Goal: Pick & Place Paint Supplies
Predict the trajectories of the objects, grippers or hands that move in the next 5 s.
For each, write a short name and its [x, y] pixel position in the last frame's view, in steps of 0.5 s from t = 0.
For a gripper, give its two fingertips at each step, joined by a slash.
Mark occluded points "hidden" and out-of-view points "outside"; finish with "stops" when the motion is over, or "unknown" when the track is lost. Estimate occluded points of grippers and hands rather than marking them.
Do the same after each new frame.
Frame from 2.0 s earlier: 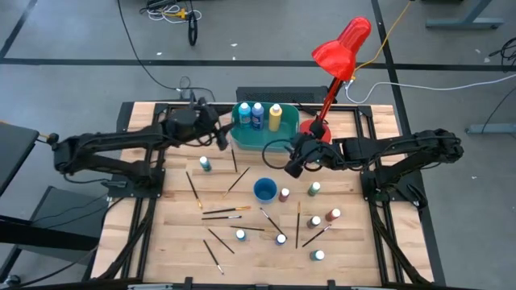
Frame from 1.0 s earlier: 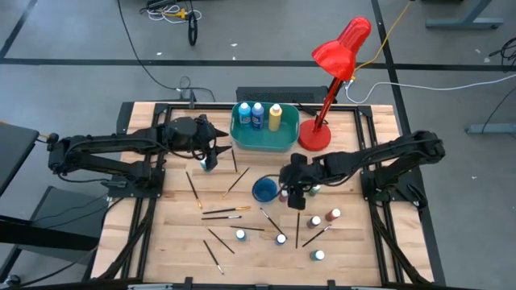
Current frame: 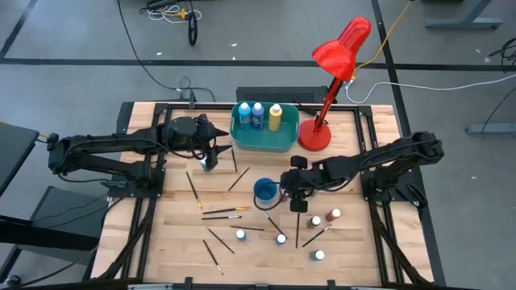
small dark red paint bottle: [284, 195] [284, 195] hidden hidden hidden [278, 126] hidden hidden hidden hidden hidden
robot's left gripper: [229, 134]/[232, 146] [229, 134]/[232, 146] [229, 134]/[232, 146] [229, 134]/[232, 146] [229, 134]/[232, 146] [229, 134]/[232, 146] [229, 133]/[232, 146] [229, 133]/[232, 146] [229, 133]/[232, 145] [228, 136]/[230, 148] [210, 151]/[212, 163]
robot's right gripper: [285, 191]/[285, 182] [285, 194]/[286, 185] [284, 197]/[284, 189] [284, 195]/[284, 187] [287, 175]/[288, 168] [279, 127]/[282, 122] [285, 126]/[287, 121] [281, 120]/[283, 115] [279, 118]/[283, 112] [281, 114]/[286, 106] [271, 135]/[273, 127]

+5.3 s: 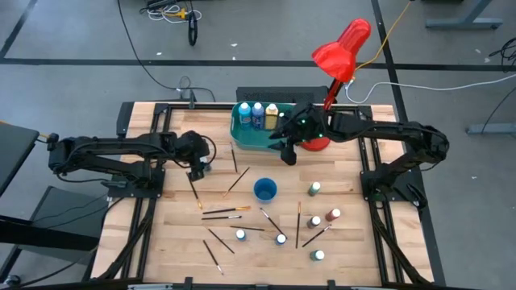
small teal paint bottle: [206, 164] [206, 163] [223, 154] [245, 136] hidden hidden hidden hidden hidden [244, 129] [244, 129]
robot's left gripper: [206, 153]/[208, 164] [203, 152]/[206, 162] [225, 149]/[226, 155] [247, 127]/[250, 134] [246, 125]/[249, 130] [244, 124]/[247, 130] [243, 123]/[247, 130] [240, 115]/[244, 124] [243, 122]/[246, 133] [240, 125]/[244, 135] [241, 126]/[244, 137]
robot's right gripper: [268, 147]/[269, 139] [268, 152]/[268, 144] [267, 151]/[267, 143] [264, 152]/[265, 143] [271, 158]/[272, 150] [269, 157]/[270, 149] [268, 156]/[270, 148] [268, 157]/[269, 148] [290, 173]/[291, 166] [310, 187]/[313, 177] [315, 193]/[318, 182]

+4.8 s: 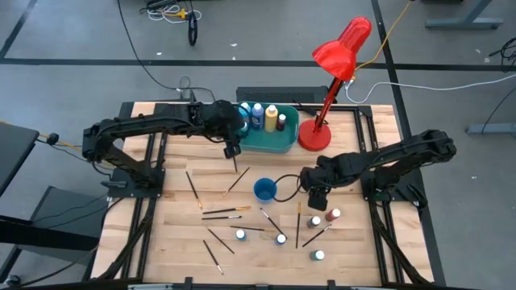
small green paint bottle: hidden hidden hidden [276, 140] [277, 132] [276, 127] [274, 129] stops
robot's left gripper: [241, 126]/[244, 137] [241, 126]/[244, 137] [227, 120]/[230, 131] [205, 107]/[210, 118] [207, 108]/[211, 119] [206, 110]/[210, 121] [205, 111]/[209, 122] [205, 111]/[209, 122] [204, 112]/[208, 123] [207, 120]/[211, 131] [229, 146]/[230, 157]
robot's right gripper: [311, 193]/[314, 181] [313, 192]/[315, 186] [298, 188]/[299, 181] [278, 143]/[280, 136] [281, 131]/[283, 125] [278, 133]/[281, 128] [273, 135]/[275, 130] [272, 135]/[275, 128] [269, 128]/[272, 119] [269, 141]/[270, 131] [266, 169]/[265, 157]

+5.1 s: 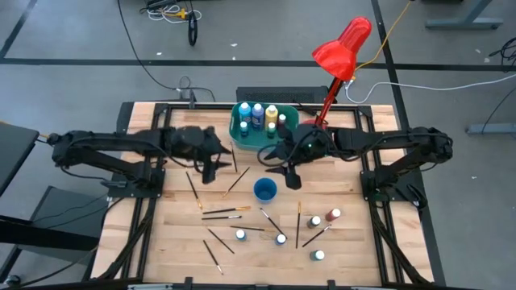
small blue paint bottle: [241, 235] [241, 235] [241, 235] [243, 235] [246, 234] [254, 227] [253, 181] [253, 140] [253, 127] stops
robot's left gripper: [232, 155]/[233, 165] [234, 195]/[230, 205] [240, 217]/[236, 228] [248, 231]/[243, 241] [246, 232]/[243, 239] [260, 225]/[257, 232] [257, 176]/[256, 184] [259, 128]/[261, 134] [256, 122]/[260, 127] stops
robot's right gripper: [266, 171]/[265, 159] [263, 170]/[262, 159] [263, 170]/[261, 158] [263, 170]/[261, 158] [263, 170]/[261, 158] [263, 171]/[261, 159] [272, 174]/[271, 163] [271, 178]/[272, 167] stops

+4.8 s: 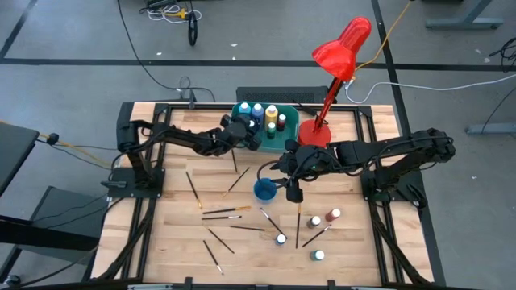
small dark blue paint bottle: [281, 239] [281, 239] [281, 239] [281, 239] [281, 239] [281, 239] [281, 239] [279, 239] [269, 207] [264, 156] [265, 135]
robot's left gripper: [250, 122]/[255, 126] [253, 122]/[258, 126] [253, 122]/[259, 127] [252, 120]/[259, 126] [254, 116]/[261, 124] [240, 132]/[245, 142] [235, 135]/[240, 145] [233, 139]/[238, 149] [235, 144]/[239, 154] stops
robot's right gripper: [271, 181]/[271, 169] [270, 181]/[271, 169] [271, 181]/[271, 169] [271, 181]/[271, 169] [273, 191]/[272, 179] [282, 234]/[276, 219] [281, 247]/[276, 234] [281, 241]/[278, 234] [273, 222]/[270, 215] [262, 147]/[263, 140] [265, 136]/[267, 130]

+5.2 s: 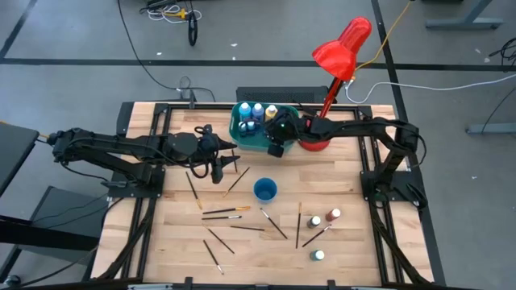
robot's right gripper: [267, 134]/[269, 129] [275, 137]/[277, 131] [281, 133]/[283, 128] [280, 134]/[283, 127] [280, 134]/[283, 126] [278, 148]/[280, 138] [296, 210]/[294, 200] [304, 227]/[301, 218] [312, 226]/[309, 212] [315, 223]/[314, 212] [310, 222]/[309, 216]

